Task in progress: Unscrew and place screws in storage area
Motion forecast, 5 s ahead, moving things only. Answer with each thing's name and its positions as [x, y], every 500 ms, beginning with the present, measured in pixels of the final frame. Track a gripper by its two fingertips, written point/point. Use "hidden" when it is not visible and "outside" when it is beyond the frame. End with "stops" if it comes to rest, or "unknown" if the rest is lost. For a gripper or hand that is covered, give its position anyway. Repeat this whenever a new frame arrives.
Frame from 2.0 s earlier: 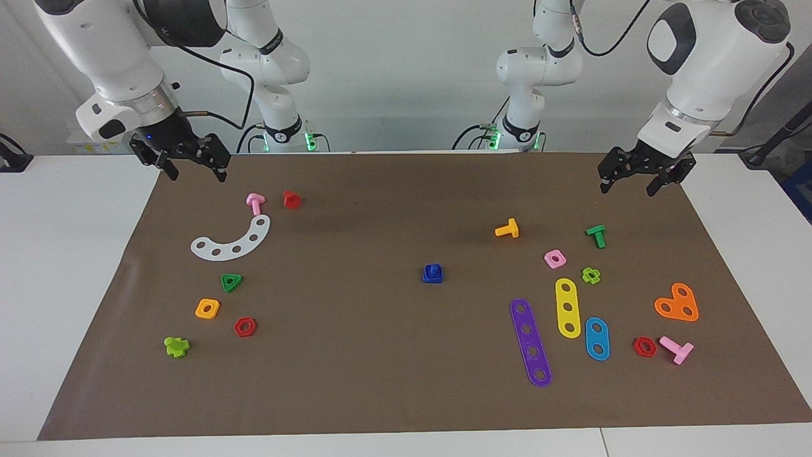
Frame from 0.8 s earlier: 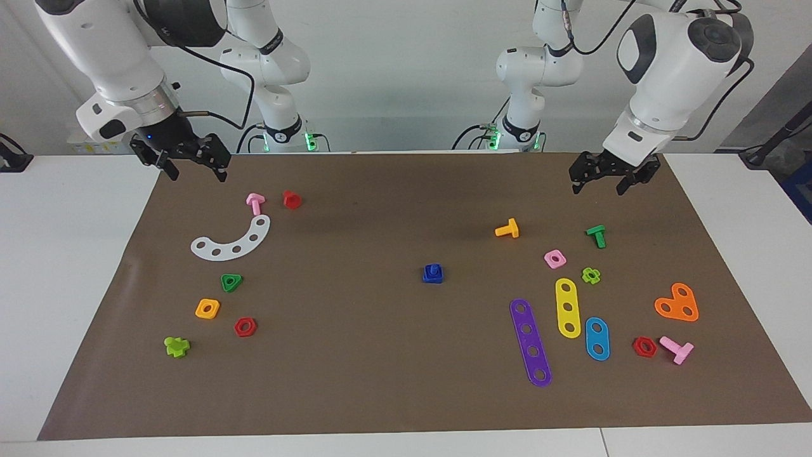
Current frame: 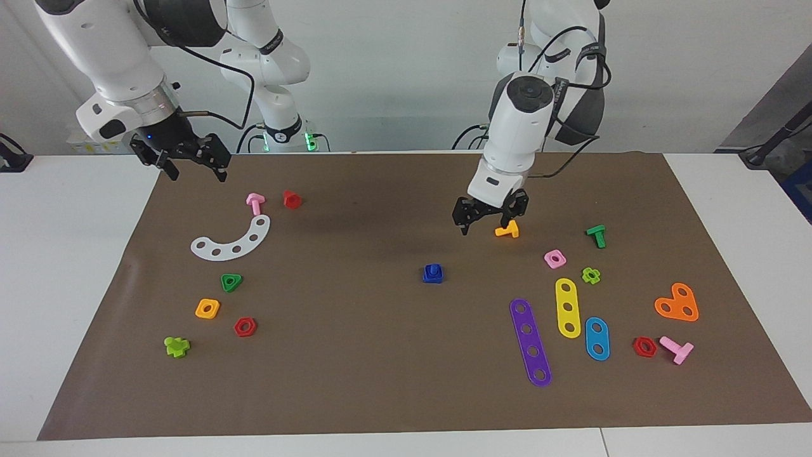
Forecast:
blue square nut: [433, 272] [433, 272] [433, 272] [433, 272] [433, 272] [433, 271] [433, 270] [435, 269] [440, 269] [469, 280] [520, 286]
robot's left gripper: [472, 229]/[509, 224] [432, 256]/[466, 251] [418, 272]/[450, 268] [416, 272]/[445, 269] [420, 272]/[444, 270] [421, 273]/[442, 271] [423, 273]/[440, 271] [423, 274]/[440, 272] [425, 269]/[442, 267] [462, 279]/[480, 277] [514, 282]/[532, 282]

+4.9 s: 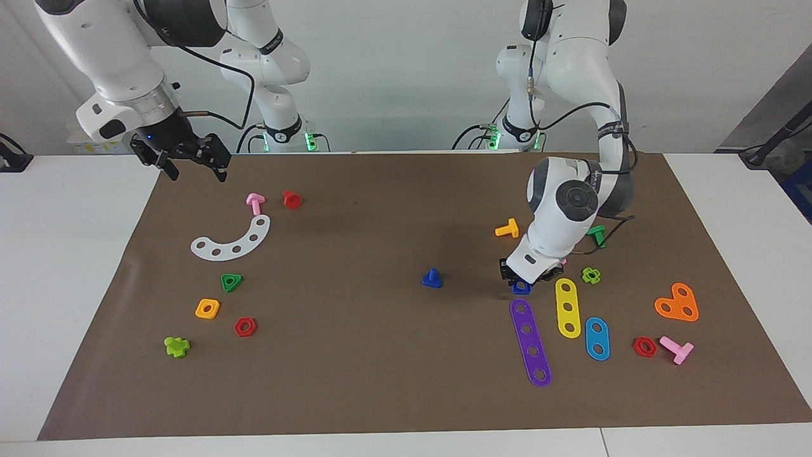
blue triangular-head screw: [433, 278] [433, 278] [433, 278] [433, 278] [433, 278] [433, 278] [433, 278] [433, 278] [433, 278] [433, 278] [387, 272]
robot's left gripper: [509, 284]/[527, 284] [516, 272]/[536, 275] [540, 259]/[576, 262] [589, 220]/[628, 224] [619, 196]/[658, 199] [623, 183]/[663, 183] stops
robot's right gripper: [176, 176]/[220, 177] [175, 179]/[220, 180] [242, 200]/[287, 199] [365, 243]/[404, 245] [414, 265]/[450, 265] [421, 275]/[446, 274] [421, 276]/[442, 275] [425, 277]/[442, 276] [424, 278]/[440, 277] [429, 278]/[436, 277] [397, 271]/[405, 271]

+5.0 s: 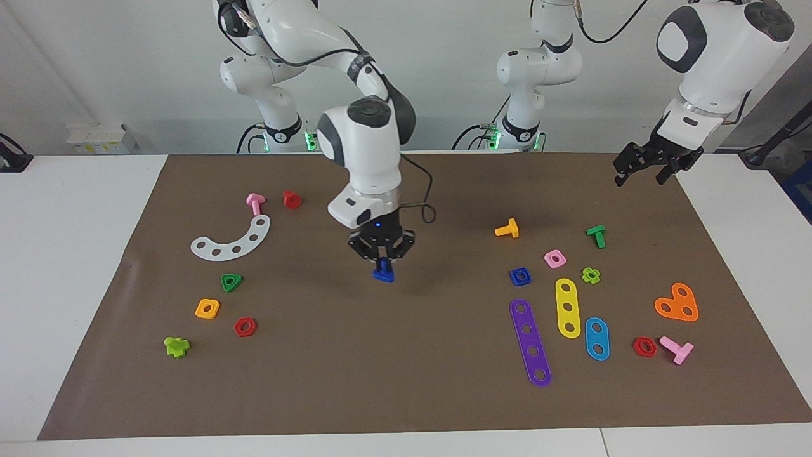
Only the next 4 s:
blue triangular-head screw: [383, 272] [309, 266] [258, 277] stops
robot's right gripper: [387, 270]/[395, 270] [266, 262]/[274, 261] [255, 274]/[262, 274] [249, 280]/[256, 280] [237, 279]/[263, 279] [205, 231]/[244, 232] [171, 168]/[216, 171] [174, 171]/[220, 174] [167, 169]/[214, 171]

